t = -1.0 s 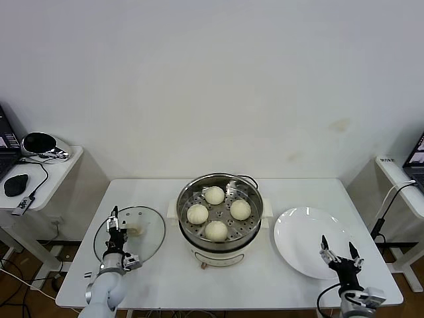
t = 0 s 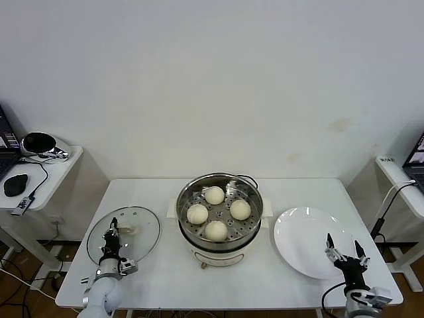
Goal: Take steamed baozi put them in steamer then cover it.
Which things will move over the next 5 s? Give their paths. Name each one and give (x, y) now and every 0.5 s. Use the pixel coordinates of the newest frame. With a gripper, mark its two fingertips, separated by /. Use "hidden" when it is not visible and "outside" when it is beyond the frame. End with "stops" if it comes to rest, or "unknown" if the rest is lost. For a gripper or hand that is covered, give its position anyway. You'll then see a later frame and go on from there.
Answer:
glass lid with cream handle: (124, 237) (113, 233) (116, 214) (149, 199) (198, 198) (223, 201) (225, 205) (223, 207) (220, 207) stops
robot's left gripper: (116, 215)/(117, 217) (104, 212)/(105, 213) (98, 192)/(99, 194) (131, 174)/(132, 176) (185, 169)/(186, 171) (216, 172)/(217, 174) (220, 177)/(220, 179) (217, 179)/(217, 181) stops
robot's right gripper: (354, 239)/(329, 232) (361, 235)/(336, 227) (364, 236)/(338, 227) (365, 239)/(338, 231) (362, 244)/(335, 236) (361, 248)/(334, 240) (359, 249)/(332, 241) (358, 249)/(332, 241) (356, 249)/(330, 242) stops

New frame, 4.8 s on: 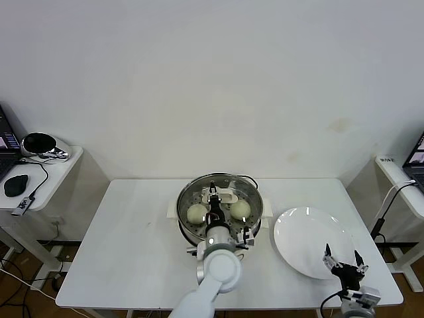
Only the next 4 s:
robot's left gripper: (214, 181)/(214, 183) (214, 176)/(216, 185) (216, 176)/(222, 196) (203, 176)/(215, 197) (143, 194)/(169, 208) (123, 227)/(153, 233) (116, 243)/(147, 247) (114, 250)/(146, 254) (110, 253)/(142, 256)
robot's right gripper: (355, 250)/(328, 243) (353, 250)/(327, 243) (353, 251)/(327, 244) (349, 249)/(323, 242) (338, 246)/(310, 244) (323, 254)/(296, 254) (324, 256)/(297, 257) (328, 257)/(299, 258) (333, 257)/(304, 256)

